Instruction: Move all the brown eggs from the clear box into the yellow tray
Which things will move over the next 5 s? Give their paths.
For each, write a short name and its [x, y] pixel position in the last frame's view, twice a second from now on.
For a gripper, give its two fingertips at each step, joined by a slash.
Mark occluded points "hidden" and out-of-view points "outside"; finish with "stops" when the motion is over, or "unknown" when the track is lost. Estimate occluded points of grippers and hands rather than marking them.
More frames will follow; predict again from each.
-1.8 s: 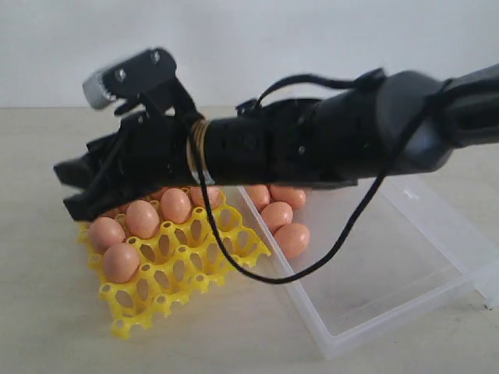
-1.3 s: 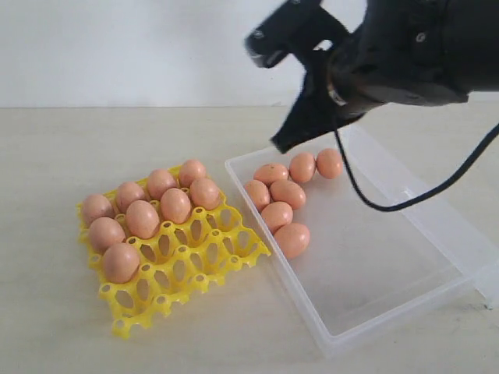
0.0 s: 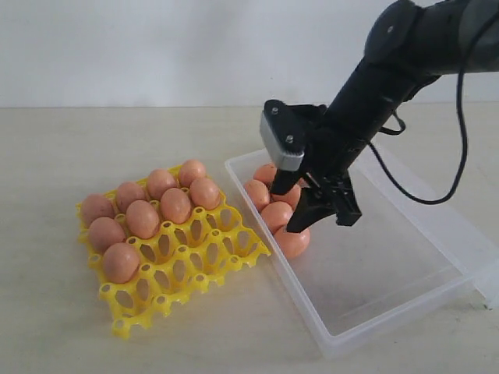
brown egg: [292, 240] [291, 240] [292, 245] [297, 241] [311, 158] [265, 137] [175, 187] [144, 220] [147, 236] [143, 242] [142, 244]
robot's right gripper: [292, 228]/[277, 195] [287, 244]/[272, 212] [300, 279]/[284, 248] [286, 271]/[285, 248] [296, 170]/[325, 168] [245, 30]/[274, 46] [93, 183]/[123, 183] [126, 235]/[152, 224] [130, 249]/[155, 239] [123, 237]/[152, 229] [114, 233]/[143, 222]

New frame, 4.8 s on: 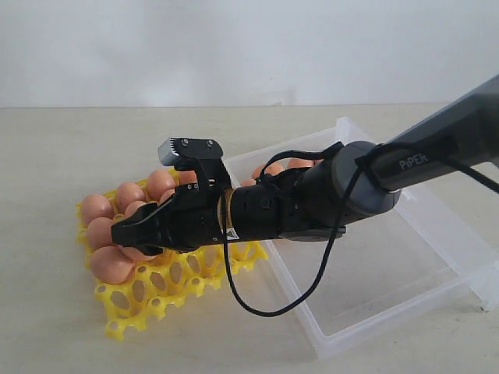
brown egg: [139, 243] [148, 246] [153, 247] stops
brown egg: hidden hidden hidden [285, 191] [285, 191] [285, 191] [285, 191] hidden hidden [298, 200] [272, 228]
robot's right gripper: [115, 234]/[144, 227] [113, 232]/[142, 220] [120, 159]/[122, 158] [361, 106]/[361, 106] [371, 179]/[371, 178] [336, 193]/[331, 160] [285, 218]/[277, 185] [270, 235]/[261, 201] [275, 235]/[272, 211] [257, 192]/[271, 177] [245, 172]/[272, 163]

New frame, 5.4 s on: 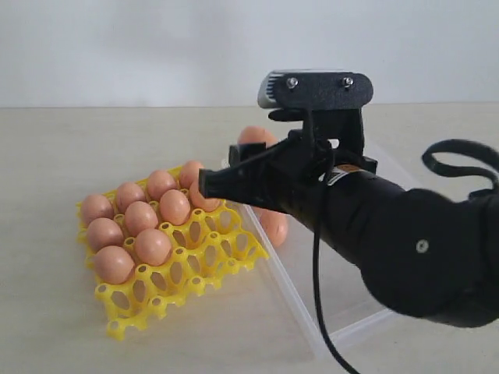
brown egg: [257, 145] [168, 153] [147, 175] [167, 202] [182, 223] [185, 227] [187, 231] stops
robot's right gripper: [236, 157]/[274, 153] [145, 158]/[174, 165] [130, 185]/[158, 186] [163, 213]/[190, 203] [171, 237]/[196, 224] [168, 231]/[196, 219] [162, 199]/[191, 188] [270, 152]/[281, 147] [298, 188]/[326, 181] [278, 208]/[305, 202] [259, 202]/[284, 195]

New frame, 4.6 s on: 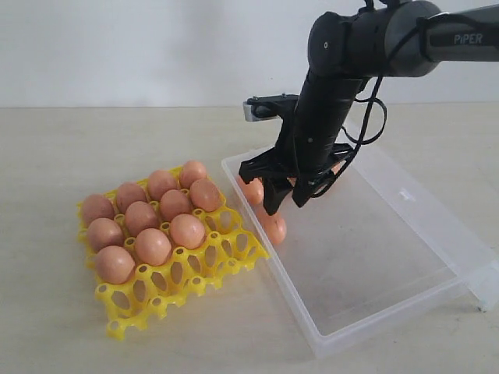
brown egg: [271, 225] [276, 226] [282, 226] [290, 218] [267, 131] hidden hidden hidden hidden hidden hidden
robot's right gripper: [269, 209]/[295, 203] [260, 205]/[284, 198] [262, 228]/[286, 222] [266, 227]/[288, 219] [254, 130]/[281, 127] [188, 113]/[220, 118] [169, 190]/[198, 182] [193, 189]/[221, 179] [196, 200]/[222, 189] [192, 206]/[227, 191] [183, 162]/[224, 151]

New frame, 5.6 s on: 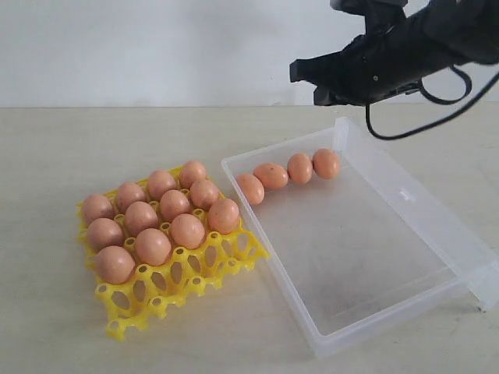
brown egg: [326, 164] [326, 164] [326, 164] [326, 150] [326, 134] [326, 117] [271, 126] [199, 185] [128, 243] [116, 267] [123, 292]
robot's right gripper: [313, 98]/[318, 98] [332, 159]/[358, 152] [312, 145]/[344, 142] [311, 165]/[334, 164] [314, 179]/[337, 178] [300, 112]/[328, 111] [234, 130]/[271, 125] [82, 158]/[122, 148] [76, 253]/[110, 235] [91, 281]/[123, 263] [86, 282]/[121, 261]

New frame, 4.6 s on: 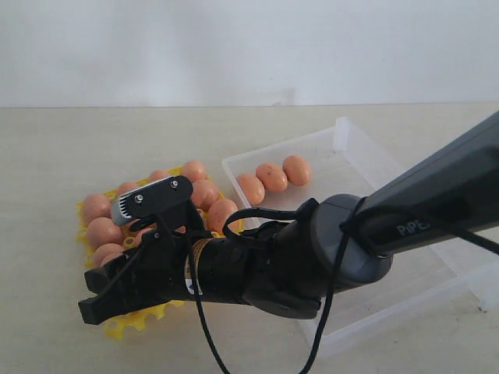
brown egg: [117, 270] [125, 298] stops
brown egg: [296, 170] [296, 170] [296, 170] [296, 170] [296, 170] [296, 170] [296, 170] [301, 169] [306, 168] [306, 165] [306, 152]
robot's right gripper: [91, 282]/[122, 263] [83, 283]/[122, 260] [79, 279]/[119, 256] [66, 146]/[112, 110] [305, 150]/[326, 142] [336, 149]/[355, 144] [293, 169]/[319, 158] [285, 159]/[315, 150] [287, 168]/[308, 164] [287, 171]/[308, 169] [288, 134]/[312, 135]

